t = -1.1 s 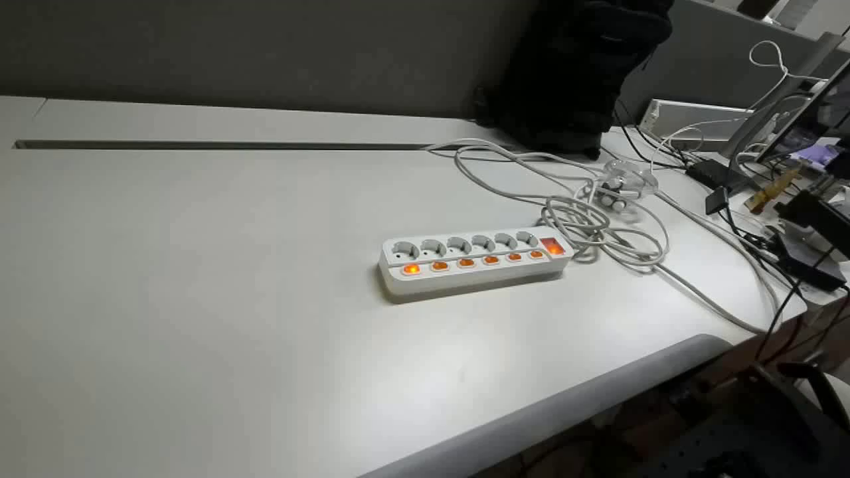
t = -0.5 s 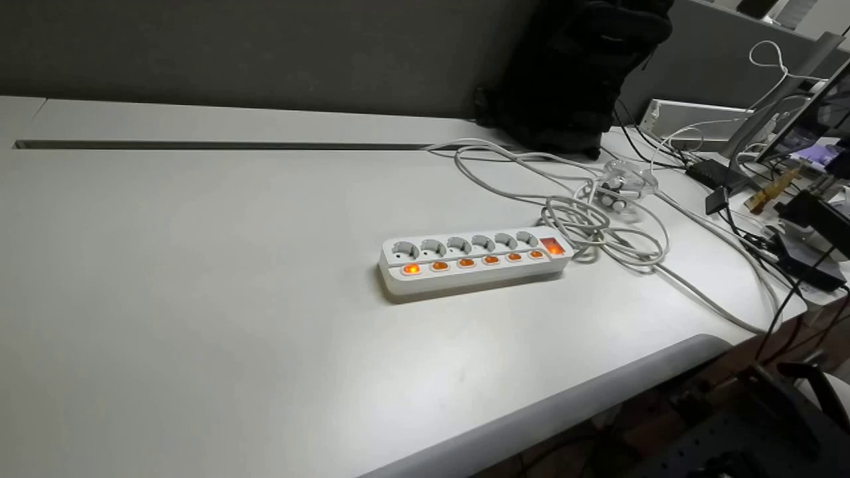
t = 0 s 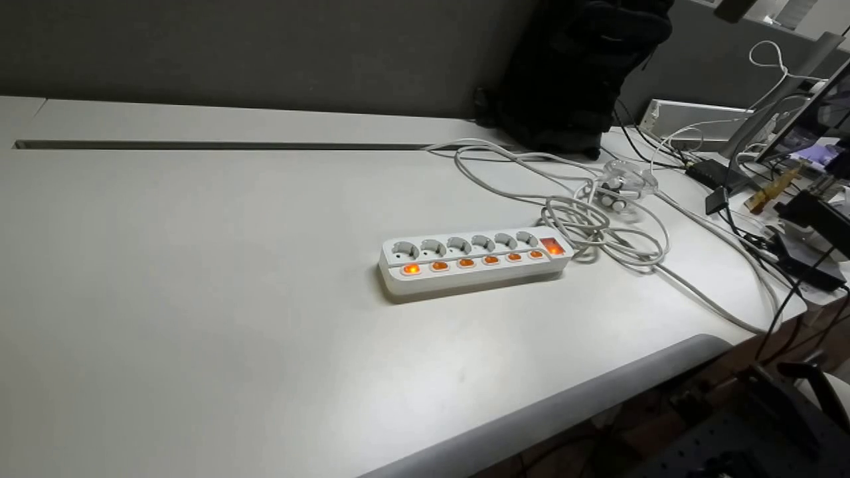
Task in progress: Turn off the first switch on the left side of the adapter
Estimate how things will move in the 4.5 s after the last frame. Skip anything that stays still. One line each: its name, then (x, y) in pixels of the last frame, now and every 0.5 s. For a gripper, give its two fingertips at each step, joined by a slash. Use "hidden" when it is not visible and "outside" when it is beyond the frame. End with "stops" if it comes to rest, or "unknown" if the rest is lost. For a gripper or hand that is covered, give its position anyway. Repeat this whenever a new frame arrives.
black robot gripper: outside (531, 89)/(586, 87) (505, 155)/(542, 149) (493, 196)/(511, 195) (487, 221)/(493, 224) (482, 231)/(489, 233) (466, 254)/(474, 257) (434, 266)/(441, 269) (413, 268)/(419, 271) (409, 265)/(416, 268)

